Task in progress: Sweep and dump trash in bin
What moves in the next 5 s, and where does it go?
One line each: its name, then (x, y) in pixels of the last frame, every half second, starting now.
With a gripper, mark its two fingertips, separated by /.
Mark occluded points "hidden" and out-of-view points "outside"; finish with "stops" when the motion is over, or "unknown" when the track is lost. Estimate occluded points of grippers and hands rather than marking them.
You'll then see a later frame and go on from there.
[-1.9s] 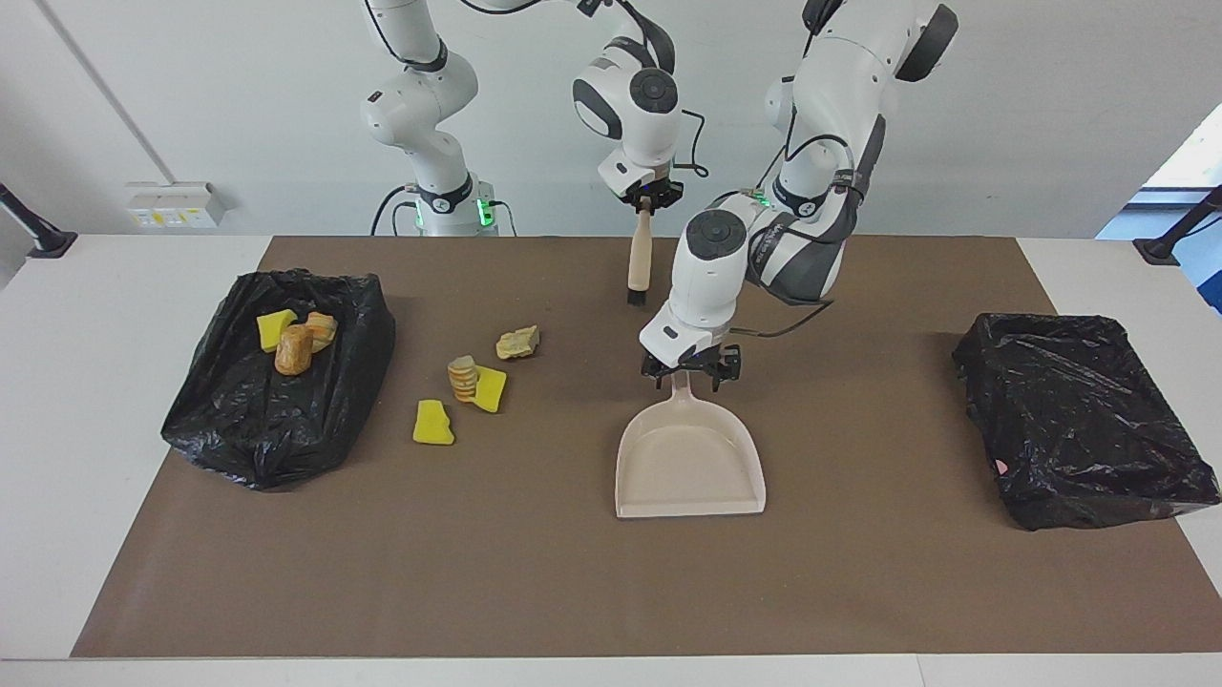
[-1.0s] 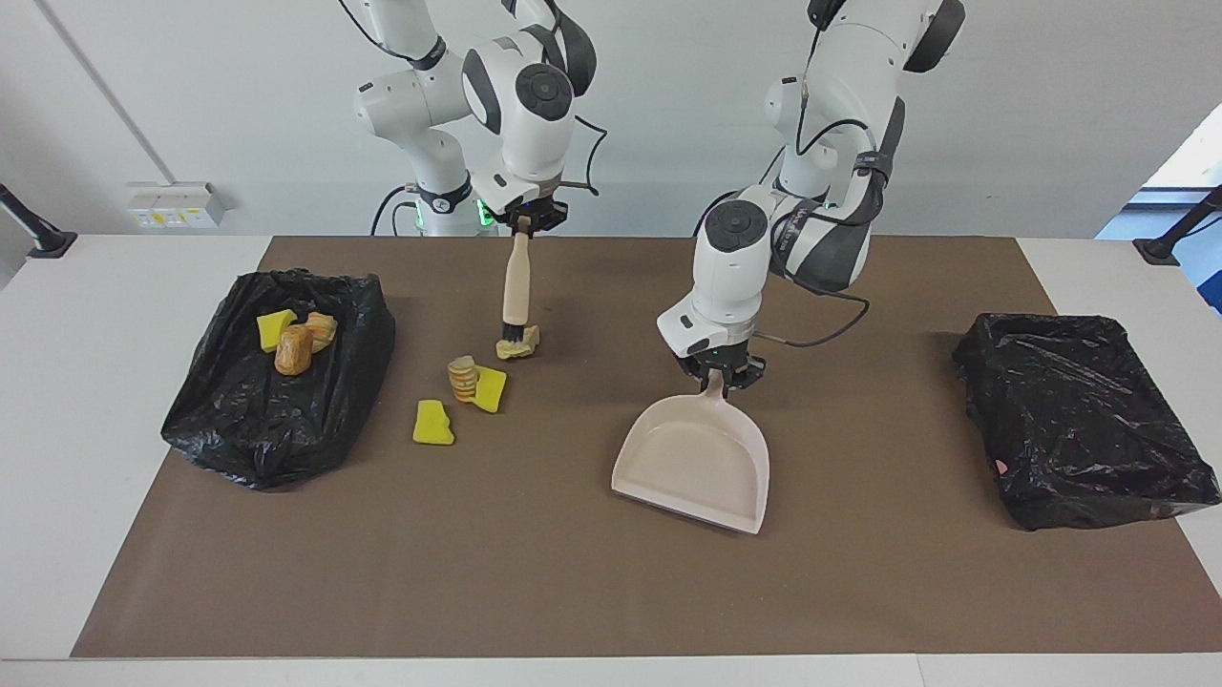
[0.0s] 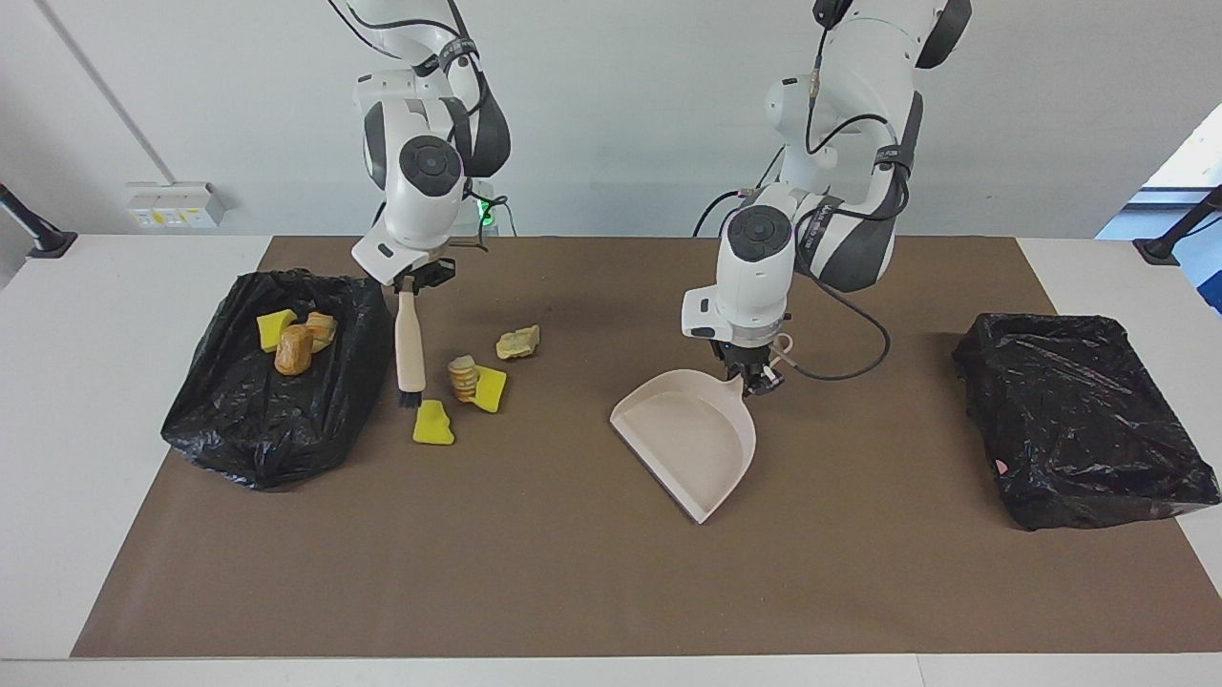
beige dustpan: (687, 437) (693, 410) (689, 390) (680, 362) (682, 359) (681, 358) (680, 355) (682, 353) (687, 344) (687, 335) (685, 331)
beige hand brush: (409, 345) (430, 356) (480, 342) (565, 320) (604, 306) (595, 296) (536, 303) (542, 299) (541, 290) (544, 284) (566, 286)
yellow sponge piece: (433, 424) (436, 422) (476, 407) (569, 385) (610, 374) stops
yellow and green sponge piece: (487, 389) (489, 389) (523, 382) (608, 366) (652, 364) (654, 360) (653, 359) (655, 357) (659, 347) (658, 335) (661, 336)
ridged croissant piece: (462, 378) (465, 377) (510, 363) (600, 349) (632, 337) stops
pale bread scrap: (517, 342) (517, 342) (530, 337) (584, 317) (611, 309) hidden (583, 313) (578, 312) (598, 310) stops
robot's left gripper: (742, 375)/(752, 389) (748, 362)/(755, 377) (736, 339)/(741, 353) (735, 334)/(740, 347) (734, 328)/(741, 347) (734, 329)/(741, 348) (734, 332)/(740, 345) (739, 328)/(744, 341) (741, 322)/(746, 335) (738, 308)/(742, 321) (737, 303)/(742, 315)
robot's right gripper: (396, 307)/(410, 308) (448, 296)/(462, 296) (520, 279)/(533, 279) (572, 267)/(584, 266) (617, 252)/(629, 250) (593, 236)/(606, 235) (533, 246)/(547, 247) (549, 245)/(562, 246) (539, 236)/(551, 238) (557, 236)/(570, 237) (601, 241)/(613, 241)

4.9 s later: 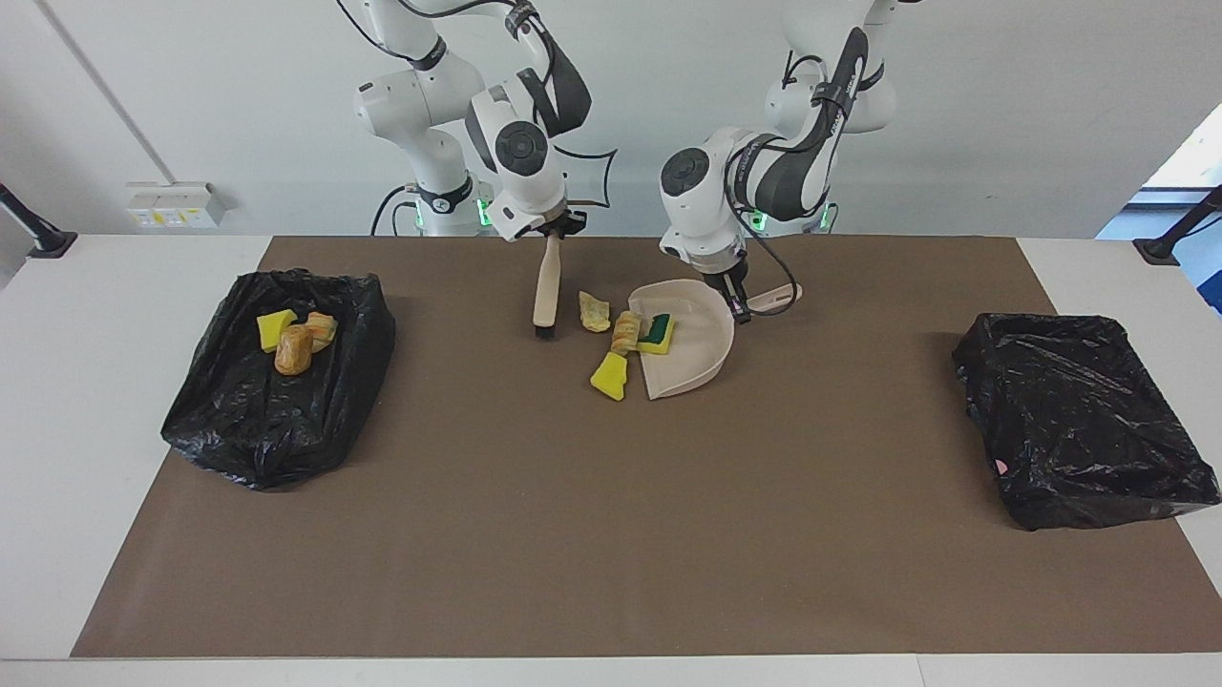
beige hand brush: (548, 284) (606, 290) (624, 288) (589, 295) (539, 346) (595, 352) (624, 343) (641, 327) (629, 310) (611, 301) (598, 300)
yellow sponge piece: (609, 376) (613, 382) (613, 382) (613, 382) (615, 381) (632, 374) (652, 359) (666, 347) (660, 347) (647, 355) (652, 358)
yellow and green sponge piece: (657, 334) (671, 340) (697, 348) (699, 357) (699, 357) (697, 357) (708, 355) (710, 355) (709, 360) (711, 366) (715, 370)
ridged croissant piece: (626, 332) (644, 342) (670, 346) (674, 355) (674, 355) (671, 357) (685, 352) (692, 345) (684, 352) (686, 359) (692, 362)
pale bread scrap: (594, 311) (625, 325) (647, 329) (619, 343) (620, 343) (628, 336) (643, 321) (665, 311) (668, 311) stops
robot's left gripper: (737, 304)/(742, 317) (738, 302)/(742, 315) (742, 305)/(748, 318) (745, 312)/(750, 325) (744, 312)/(750, 325) (740, 311)/(747, 324) (738, 310)/(745, 323) (737, 312)/(744, 325) (738, 317)/(744, 330) (739, 325)/(746, 338) (770, 332)/(776, 346)
robot's right gripper: (584, 241)/(596, 242) (633, 235)/(645, 235) (626, 238)/(638, 237) (567, 254)/(581, 253) (511, 309)/(525, 307) (570, 314)/(582, 311) (623, 277)/(636, 274) (626, 274)/(638, 271) (617, 263)/(630, 261) (595, 250)/(608, 248) (582, 236)/(596, 237)

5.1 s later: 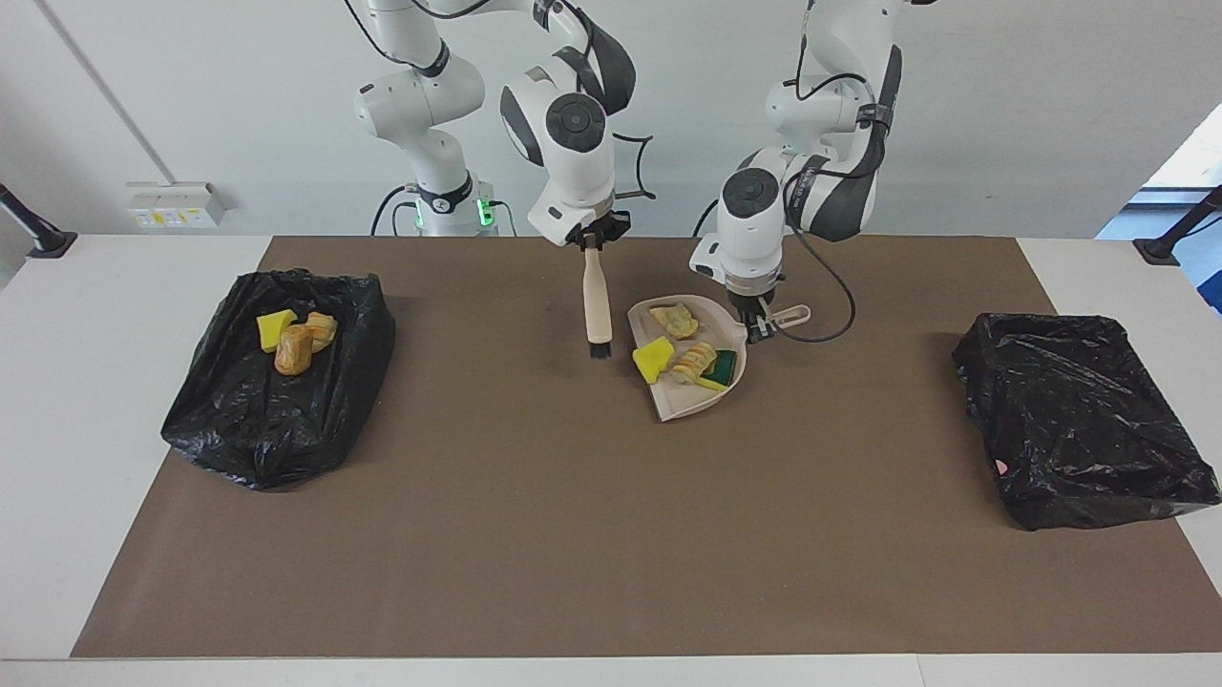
beige dustpan: (689, 355) (738, 354) (896, 343) (998, 358) (1100, 374) (1148, 377) (1166, 363) (1175, 354) (1192, 330) (1047, 352) (906, 368)
beige hand brush: (596, 300) (590, 281) (605, 273) stops
yellow sponge piece: (653, 359) (700, 355) (857, 343) (956, 359) (1055, 376) (1071, 387) (1051, 379) (1048, 376) (1046, 374) hidden (1046, 374)
yellow and green sponge piece: (716, 370) (768, 373) (930, 363) (1036, 378) (1141, 392) (1173, 396) (1144, 392) (1124, 390) (1075, 400) stops
ridged croissant piece: (693, 363) (743, 363) (903, 352) (1003, 369) (1103, 386) (1128, 390) (1038, 376) (1023, 376) (1023, 376) hidden (1023, 376)
pale bread scrap: (674, 319) (722, 317) (867, 304) (964, 319) (1062, 335) (1103, 341) (1038, 340) (1018, 335) (1016, 334) hidden (1016, 334)
robot's left gripper: (779, 332)/(786, 346) (872, 321)/(880, 335) (1009, 316)/(1022, 330) (1136, 316)/(1153, 331) (1217, 330)/outside outside outside outside outside (1119, 295)/(1136, 312) (959, 305)/(977, 318)
robot's right gripper: (584, 233)/(598, 234) (606, 222)/(619, 222) (597, 233)/(610, 233) (596, 236)/(608, 236) (605, 241)/(617, 241) (601, 247)/(613, 247) (585, 261)/(629, 258) (555, 315)/(604, 315) (471, 351)/(526, 355) (409, 320)/(470, 328) (353, 268)/(418, 280)

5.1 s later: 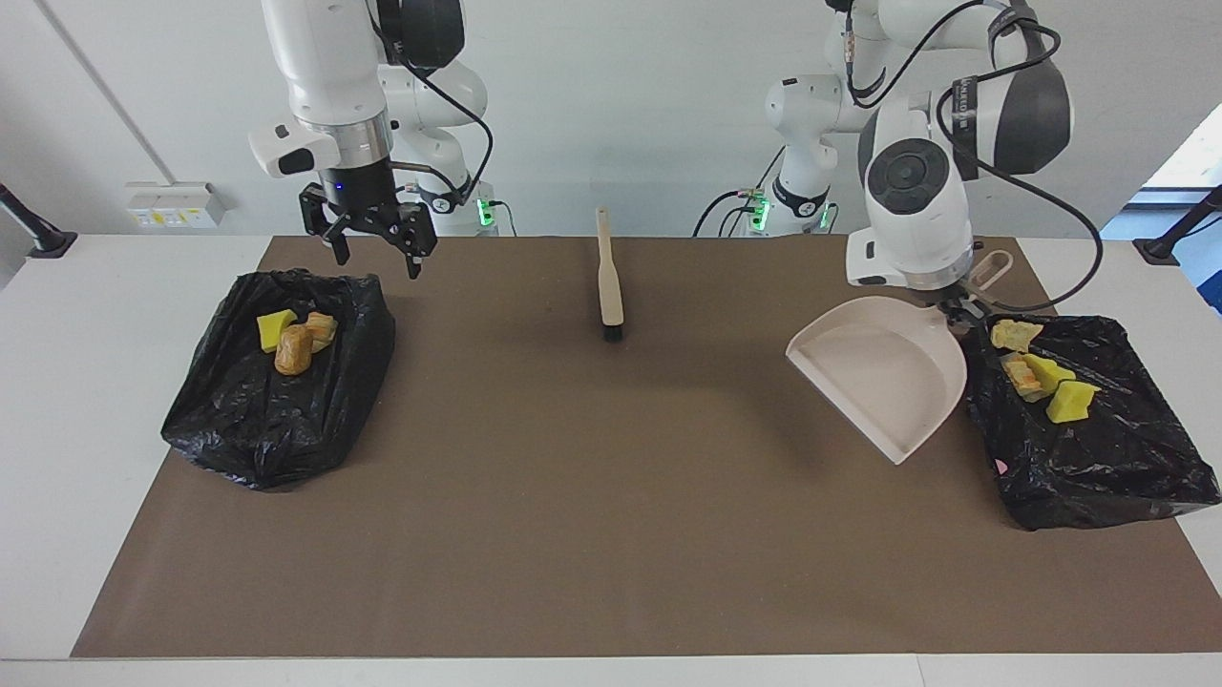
beige dustpan: (884, 370) (760, 392) (701, 421) (675, 439) (635, 460) (625, 458) stops
robot's left gripper: (934, 308)/(952, 320) (795, 325)/(812, 334) (718, 352)/(737, 356) (667, 370)/(687, 371) (624, 396)/(643, 397) (618, 397)/(636, 398) (604, 397)/(656, 398) (630, 383)/(687, 382) (715, 358)/(775, 356) (832, 306)/(897, 308) (913, 268)/(981, 273)
robot's right gripper: (347, 262)/(412, 275) (265, 205)/(336, 216) (244, 188)/(317, 191) (250, 201)/(321, 202) (254, 203)/(325, 204) stops

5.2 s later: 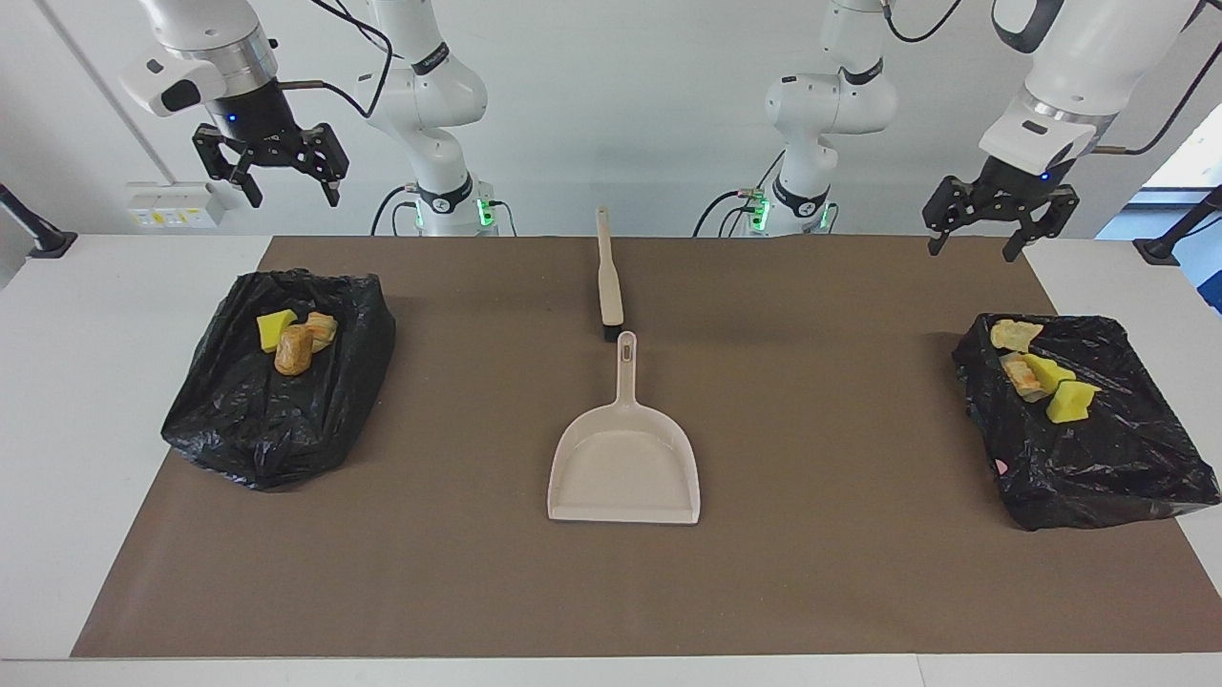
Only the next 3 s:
robot's left gripper: (937, 252)/(1006, 257) (963, 226)/(1036, 230) (968, 227)/(1042, 231) (965, 219)/(1038, 224) stops

